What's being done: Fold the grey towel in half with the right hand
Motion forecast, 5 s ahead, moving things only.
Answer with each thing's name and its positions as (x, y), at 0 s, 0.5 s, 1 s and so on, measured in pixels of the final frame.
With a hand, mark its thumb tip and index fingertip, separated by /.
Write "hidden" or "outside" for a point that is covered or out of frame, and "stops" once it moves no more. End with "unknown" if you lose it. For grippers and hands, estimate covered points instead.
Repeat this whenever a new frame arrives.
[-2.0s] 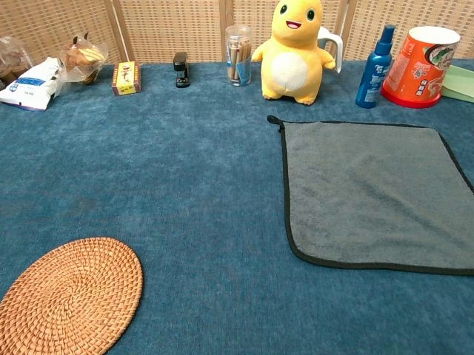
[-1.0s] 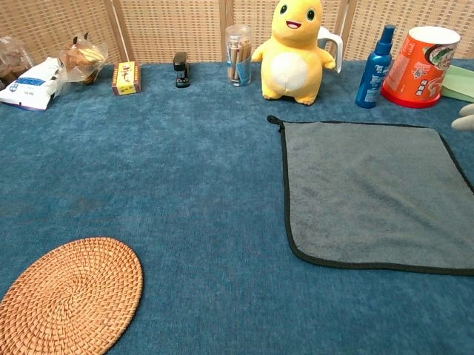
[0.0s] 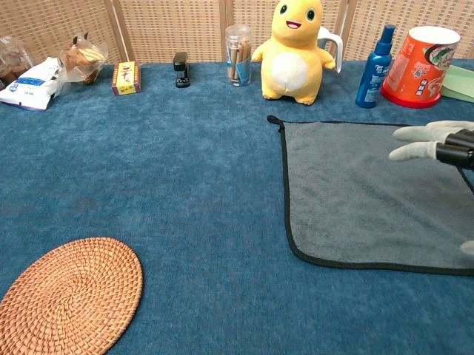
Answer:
grey and blue towel: (384, 197) (384, 197) (384, 197) (384, 197) (384, 196) (383, 195) (383, 194) (383, 194) (383, 192) (382, 188) (381, 179)
five-fingered robot hand: (460, 247)/(390, 156) (431, 274)/(355, 187) (412, 272)/(340, 191) (407, 275)/(336, 190) (403, 274)/(333, 192) (399, 264)/(338, 197) (396, 255)/(359, 221) (395, 253)/(387, 243) (394, 246)/(391, 240) (394, 231)/(391, 225) (395, 198)/(392, 192)

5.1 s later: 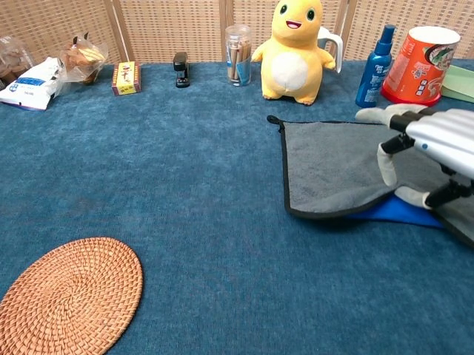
grey and blue towel: (381, 177) (378, 170) (376, 164) (374, 157) (373, 149) (372, 143) (371, 142) (373, 147) stops
five-fingered robot hand: (395, 192)/(392, 185) (384, 166)/(380, 160) (373, 144)/(370, 139) (365, 125)/(362, 120) (362, 111)/(359, 106) (361, 102)/(359, 98) (359, 102)/(335, 61) (372, 109)/(338, 41) (381, 121)/(344, 45) (385, 147)/(339, 75) (397, 164)/(342, 98)

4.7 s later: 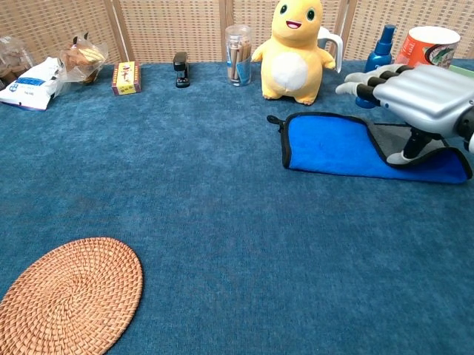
five-fingered robot hand: (387, 159)/(336, 90) (404, 167)/(347, 104) (405, 165)/(376, 133) (403, 160)/(395, 151) (399, 148)/(387, 143) (408, 148)/(367, 118) (422, 159)/(364, 103) (422, 163)/(363, 103) (420, 164)/(374, 118) (418, 159)/(394, 136) (423, 143)/(411, 133)

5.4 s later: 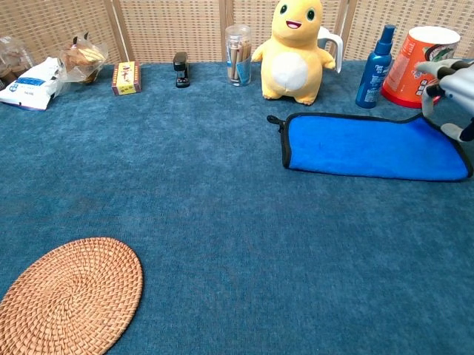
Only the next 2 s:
five-fingered robot hand: (441, 128)/(427, 116) (458, 102)/(425, 62) (433, 122)/(398, 44) outside outside

